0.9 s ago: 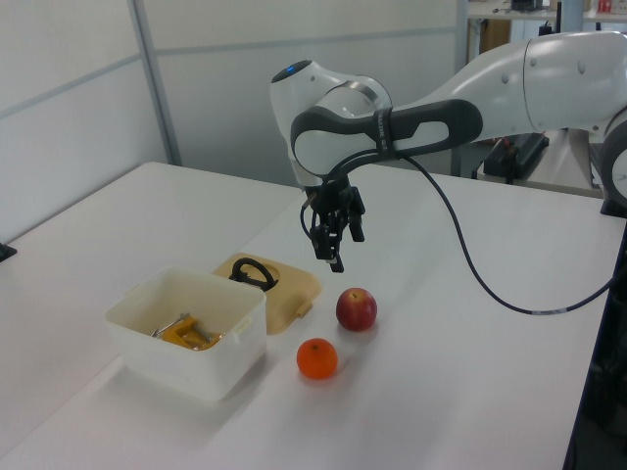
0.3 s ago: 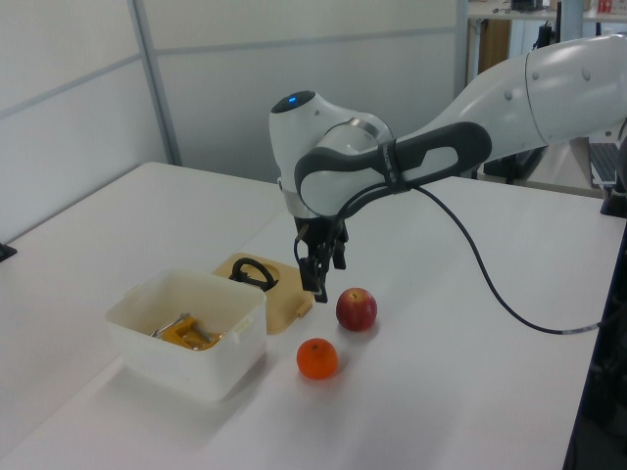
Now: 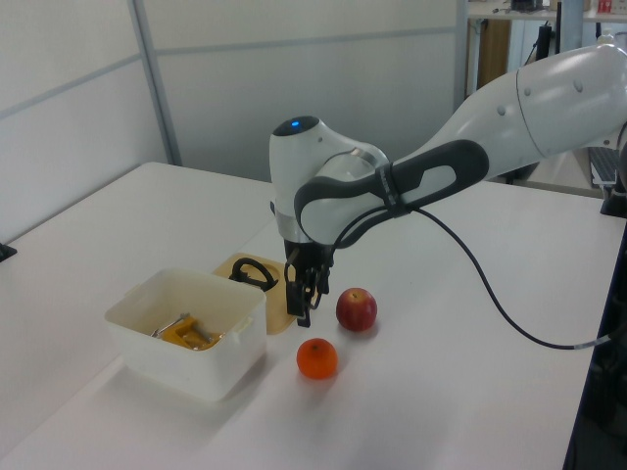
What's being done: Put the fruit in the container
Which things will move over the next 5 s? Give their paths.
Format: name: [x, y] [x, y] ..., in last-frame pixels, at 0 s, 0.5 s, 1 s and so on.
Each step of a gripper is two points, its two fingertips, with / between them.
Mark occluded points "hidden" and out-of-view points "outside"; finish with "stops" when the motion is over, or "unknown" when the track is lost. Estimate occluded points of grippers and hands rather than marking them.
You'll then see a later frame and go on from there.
orange: [317, 358] [317, 358] [317, 360] [311, 349] [283, 309] [245, 274] [234, 308] [233, 330] stops
gripper: [322, 294]/[305, 325] [327, 322]/[311, 354] [326, 342]/[311, 376] [324, 344]/[312, 372] [292, 286]/[274, 307] [253, 260]/[230, 277] [251, 267]/[223, 290] [314, 271]/[291, 299] [360, 262]/[339, 292] [374, 277]/[356, 309] [372, 295]/[358, 325]

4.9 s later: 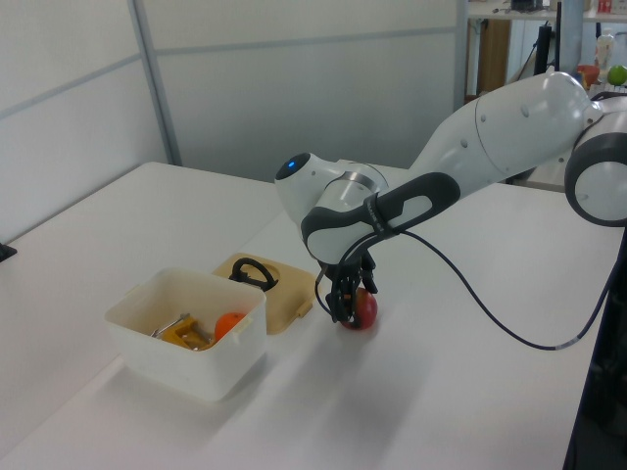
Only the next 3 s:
red apple: [357, 309] [329, 283] [279, 260] [222, 275] [189, 312] [163, 319] [163, 319]
gripper: [373, 293]/[357, 325] [360, 286]/[346, 314] [302, 243]/[281, 264] [241, 262]/[216, 283] [251, 258]/[223, 281] [330, 228]/[308, 253] [360, 216]/[337, 240]

